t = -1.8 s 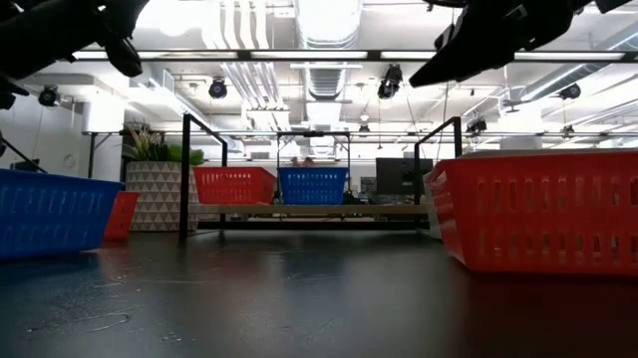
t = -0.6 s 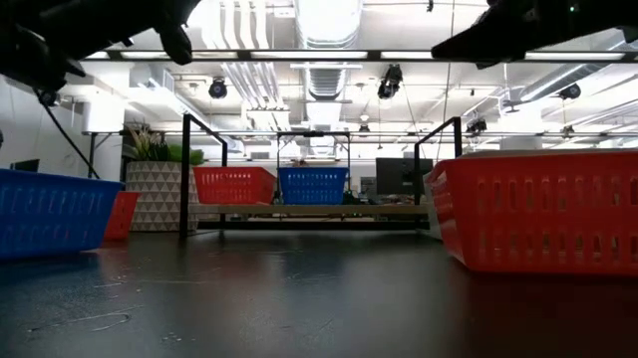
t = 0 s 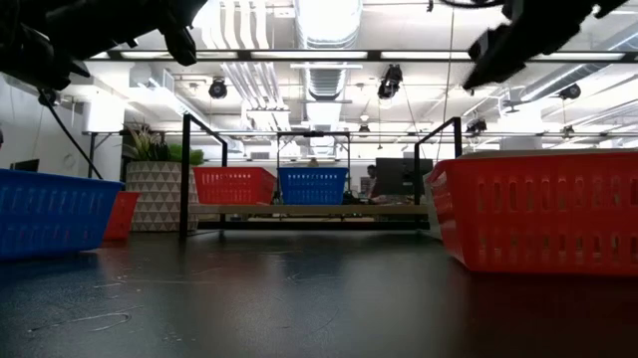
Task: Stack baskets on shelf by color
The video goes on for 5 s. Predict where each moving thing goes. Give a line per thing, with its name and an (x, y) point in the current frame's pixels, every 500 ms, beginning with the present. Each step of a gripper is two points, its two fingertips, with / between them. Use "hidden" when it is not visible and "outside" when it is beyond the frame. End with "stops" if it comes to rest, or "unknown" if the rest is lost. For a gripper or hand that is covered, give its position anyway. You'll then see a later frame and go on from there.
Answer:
grey plastic bin with handle slots: (503, 196) (503, 196) (503, 196) (500, 194) (495, 189) (494, 184) (487, 199) (471, 176) (434, 100) (393, 84) (396, 137)
left gripper: (192, 64)/(184, 63) (192, 64)/(184, 63) (192, 64)/(184, 63) (192, 65)/(184, 64) (192, 66)/(184, 65) (192, 66)/(184, 65) (191, 66)/(183, 65) (186, 64)/(178, 63) (174, 52)/(166, 51) (165, 41)/(157, 40) (163, 38)/(155, 37)
right gripper: (468, 89)/(463, 87) (564, 121)/(535, 131) (565, 132)/(535, 144) (563, 174)/(542, 176) (556, 174)/(543, 174) (546, 175)/(535, 173) (540, 176)/(525, 174) (501, 137)/(493, 134) (451, 45)/(448, 41) (396, 51)/(394, 46) (392, 108)/(391, 103)

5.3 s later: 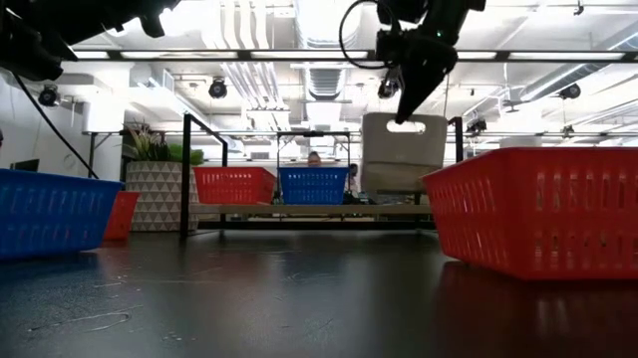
grey plastic bin with handle slots: (403, 154) (396, 174) stops
left gripper: (161, 37)/(154, 36) (161, 36)/(154, 35) (161, 35)/(153, 34) (161, 34)/(153, 33) (161, 34)/(154, 33) (174, 39)/(166, 38) (176, 52)/(168, 51) (170, 72)/(163, 70) (163, 92)/(158, 89) (76, 112)/(64, 109) (88, 143)/(72, 140)
right gripper: (399, 124)/(398, 120) (396, 157)/(395, 153) (397, 174)/(395, 169) (401, 167)/(399, 161) (404, 136)/(401, 133) (403, 87)/(399, 83) (411, 63)/(407, 58) (425, 55)/(421, 49) (439, 47)/(436, 41) (440, 49)/(437, 44) (441, 53)/(438, 48)

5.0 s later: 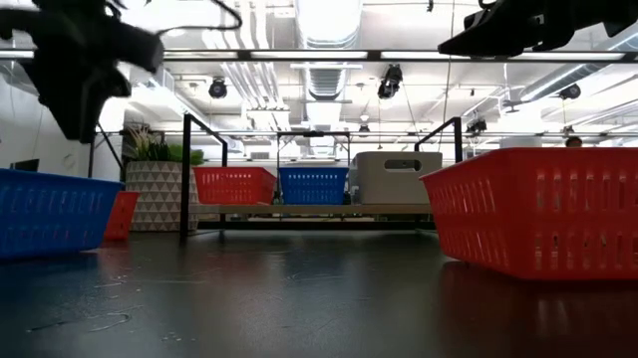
red slotted basket: (75, 214) (101, 210) (128, 208) (162, 212) (175, 214) (175, 214) (175, 214) (216, 163) (274, 98) (260, 123) (241, 150)
left gripper: (88, 143)/(72, 140) (113, 169)/(101, 166) (138, 189)/(129, 185) (165, 185)/(155, 183) (238, 127)/(221, 135) (248, 140)/(227, 148) (232, 194)/(218, 195) (242, 151)/(235, 147) (256, 81)/(254, 77) (247, 114)/(248, 109) (229, 144)/(231, 140)

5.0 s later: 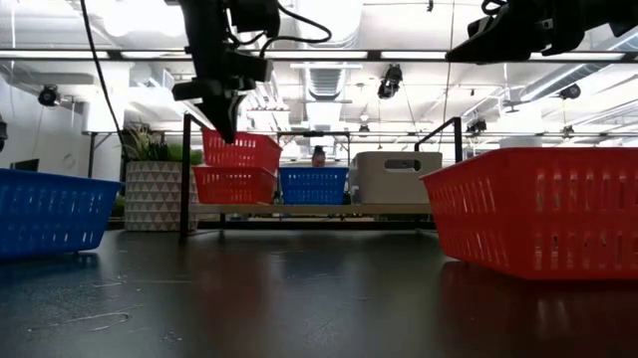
red slotted basket: (241, 150) (245, 153) (245, 159) (242, 180) stops
left gripper: (229, 144)/(231, 140) (235, 148)/(237, 144) (237, 148)/(240, 144) (240, 150)/(245, 146) (256, 159)/(260, 155) (266, 163)/(269, 160) (266, 166)/(269, 163) (264, 170)/(268, 167) (261, 173)/(266, 171) (246, 172)/(250, 168) (245, 168)/(250, 164)

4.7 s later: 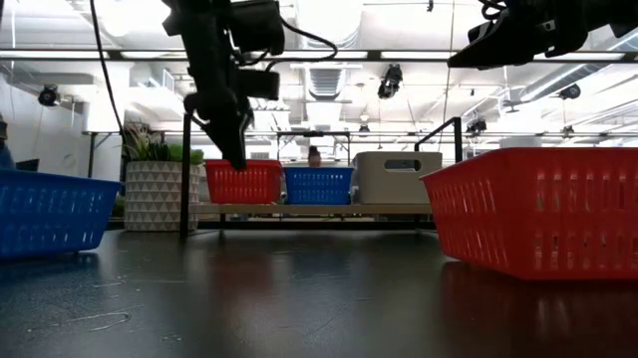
left gripper: (239, 171)/(244, 167) (250, 165)/(254, 161) (309, 102)/(312, 96) (314, 79)/(317, 73) (306, 60)/(309, 53) (292, 35)/(295, 28) outside outside outside outside outside
right gripper: (450, 68)/(447, 62) (450, 68)/(447, 62) (452, 67)/(449, 61) (469, 59)/(464, 53) (512, 61)/(489, 54) outside outside (139, 108)/(131, 99) (86, 127)/(78, 116) (77, 171)/(66, 158) (67, 204)/(70, 196)

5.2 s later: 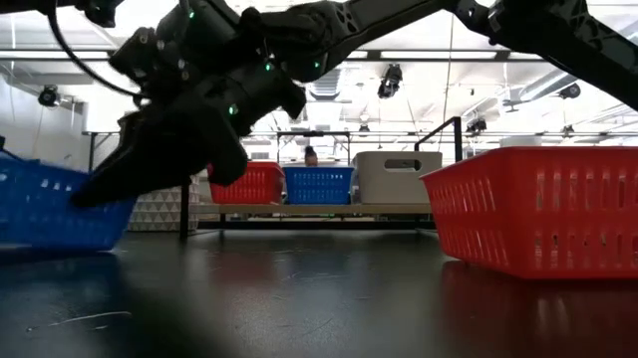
blue slotted basket: (52, 206) (105, 163) (220, 46) (275, 88) (310, 129) (314, 141) (316, 147) (317, 152) (316, 153) (314, 168) (315, 179)
right gripper: (73, 203)/(76, 195) (135, 123)/(136, 115) outside (285, 58)/(287, 52) (313, 105)/(315, 100) (317, 118)/(319, 113) (319, 126)/(321, 121) (320, 131)/(322, 126) (319, 133)/(321, 128) (317, 152)/(319, 147) (320, 159)/(318, 154)

